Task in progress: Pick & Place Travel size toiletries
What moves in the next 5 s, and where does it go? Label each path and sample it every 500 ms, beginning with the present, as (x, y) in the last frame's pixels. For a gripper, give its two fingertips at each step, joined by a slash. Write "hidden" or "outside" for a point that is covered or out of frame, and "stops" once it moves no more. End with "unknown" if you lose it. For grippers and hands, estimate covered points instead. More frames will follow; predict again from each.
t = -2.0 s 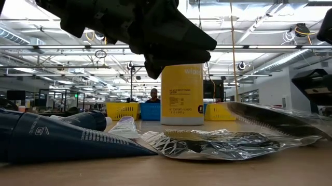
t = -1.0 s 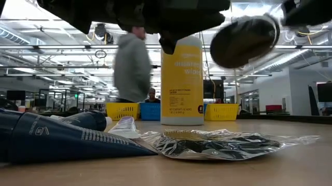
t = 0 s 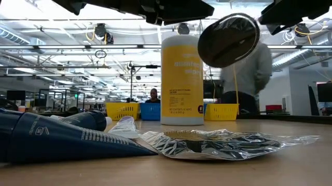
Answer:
round black brush in clear wrapper: (229, 40) (226, 43) (227, 44) (223, 37) (221, 34) (220, 33) (206, 27) (175, 17) (151, 25) (136, 60) (128, 85)
robot's left gripper: (209, 14)/(212, 11) (207, 26)/(210, 23) (200, 32)/(206, 31) (207, 33)/(212, 27) (208, 33)/(212, 29) (209, 32)/(209, 32) (196, 26)/(197, 25) (164, 2)/(165, 2) (147, 28)/(148, 28) (132, 60)/(133, 60) (126, 82)/(127, 83)
robot's right gripper: (261, 22)/(261, 22) (252, 21)/(252, 21) (253, 21)/(253, 21) (250, 15)/(250, 15) (248, 10)/(248, 10) (249, 10)/(248, 10) (246, 11)/(237, 19) (242, 14)/(233, 21) stops

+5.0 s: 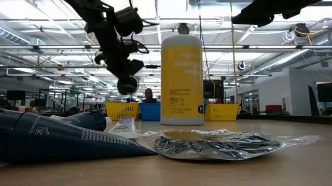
round black brush in clear wrapper: (128, 85) (123, 96) (121, 102) (122, 106) (122, 109) stops
robot's left gripper: (126, 82)/(127, 83) (121, 94)/(122, 94) (117, 91)/(124, 94) (127, 87)/(134, 89) (123, 86)/(129, 88) (123, 68)/(125, 65) (102, 73)/(101, 69) (60, 98)/(56, 99) (40, 114)/(35, 117) (42, 130)/(37, 134) (30, 137)/(29, 138)
robot's right gripper: (242, 15)/(234, 22) (242, 16)/(234, 23) (242, 16)/(234, 23) (242, 16)/(234, 23) (242, 17)/(235, 23) (243, 22)/(236, 28) (243, 19)/(235, 26) (241, 15)/(234, 21) stops

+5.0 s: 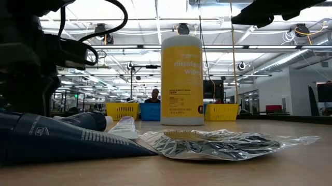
small pale grey tube: hidden (82, 112) (99, 95) (120, 65) (141, 64) (156, 79) (156, 84) (156, 89) hidden hidden hidden
robot's left gripper: (30, 137)/(29, 138) (46, 120)/(45, 121) (81, 101)/(82, 102) (110, 71)/(111, 71) (133, 70)/(135, 70) (151, 86)/(152, 86) (151, 96)/(153, 96) (150, 97)/(153, 96) (149, 97)/(154, 96) (150, 81)/(156, 79) (136, 75)/(141, 72)

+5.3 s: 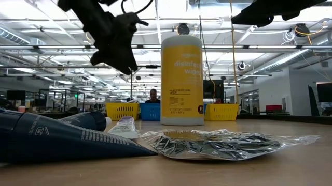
small white tube with white cap: (81, 121) (81, 121) (82, 121) (81, 118) (81, 115) (80, 111) (101, 97) (123, 83) (145, 69) (153, 85) (153, 92)
robot's left gripper: (131, 74)/(136, 70) (117, 91)/(124, 86) (107, 120)/(114, 115) (104, 132)/(112, 128) (105, 135)/(107, 134) (114, 112)/(116, 111) (135, 65)/(137, 64) (147, 57)/(149, 56) (153, 58)/(154, 58) (156, 77)/(158, 76) (157, 82)/(159, 81)
robot's right gripper: (242, 16)/(234, 22) (242, 16)/(234, 22) (242, 16)/(234, 22) (242, 16)/(234, 22) (242, 16)/(234, 22) (242, 16)/(234, 22) (242, 16)/(234, 22) (242, 16)/(234, 22) (242, 16)/(234, 22) (241, 17)/(233, 22) (237, 27)/(230, 31)

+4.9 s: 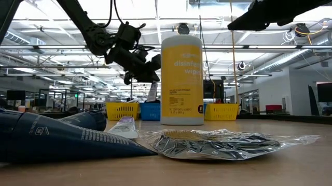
white and purple toothpaste tube: (124, 128) (124, 128) (124, 128) (124, 128) (124, 128) (124, 128) (123, 128) (113, 126) (75, 116) (91, 123) (91, 123)
navy tube with dark cap: (75, 124) (75, 124) (75, 124) (75, 124) (75, 124) (75, 124) (75, 124) (73, 124) (63, 124) (58, 123) (58, 123)
robot's left gripper: (157, 81)/(159, 80) (155, 83)/(160, 81) (157, 74)/(162, 71) (152, 70)/(158, 63) (142, 79)/(151, 69) (124, 108)/(136, 99) (124, 130)/(137, 122) (121, 136)/(131, 131) (123, 135)/(123, 135) (131, 87)/(131, 86) (111, 74)/(102, 61)

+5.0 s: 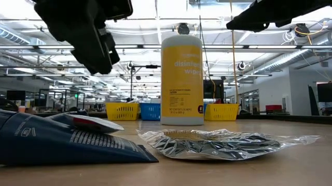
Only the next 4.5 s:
white and purple toothpaste tube: (91, 123) (91, 123) (91, 123) (114, 123) (133, 129) (136, 130) (135, 130) (131, 130) (141, 77) (152, 25)
navy tube with dark cap: (58, 123) (58, 123) (58, 123) (43, 123) (36, 123) stops
robot's left gripper: (111, 74)/(102, 61) (110, 94)/(89, 84) (108, 101)/(85, 97) (110, 127)/(89, 131) (109, 126)/(84, 130) (109, 147)/(82, 153) (83, 150)/(69, 152) (93, 136)/(88, 137) (133, 47)/(132, 46) (139, 33)/(140, 33)

